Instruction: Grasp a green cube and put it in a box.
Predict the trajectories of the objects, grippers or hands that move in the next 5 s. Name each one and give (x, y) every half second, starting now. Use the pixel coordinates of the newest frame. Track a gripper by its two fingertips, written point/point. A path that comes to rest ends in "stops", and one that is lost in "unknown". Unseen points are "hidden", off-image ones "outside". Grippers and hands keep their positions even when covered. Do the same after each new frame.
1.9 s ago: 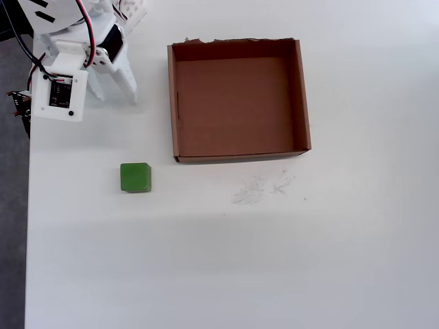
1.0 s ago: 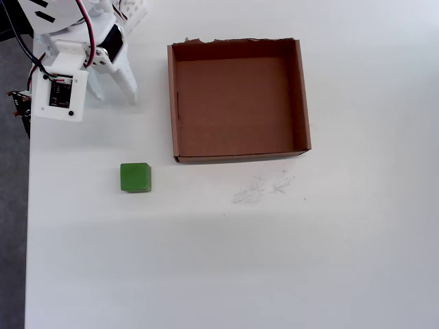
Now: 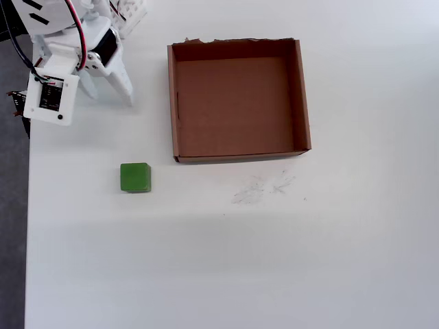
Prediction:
green cube: (136, 178) (136, 178) (136, 178) (136, 178) (136, 178) (136, 178) hidden hidden (211, 103) (212, 97) (213, 92)
gripper: (95, 96)/(111, 99) (90, 123)/(111, 127) (95, 172)/(124, 176) (114, 197)/(144, 200) (125, 194)/(150, 196) (129, 192)/(142, 193) (128, 185)/(135, 186) (131, 180)/(140, 180) (194, 132)/(203, 130) (202, 103)/(209, 100) (201, 106)/(220, 98)

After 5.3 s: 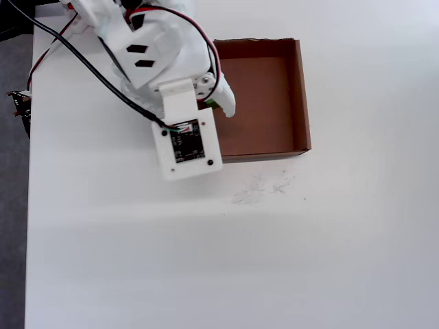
gripper: (200, 126)/(220, 120) (117, 152)/(127, 151) (93, 122)/(101, 121) (89, 100)/(97, 100) (94, 98)/(103, 98) (94, 96)/(107, 97) stops

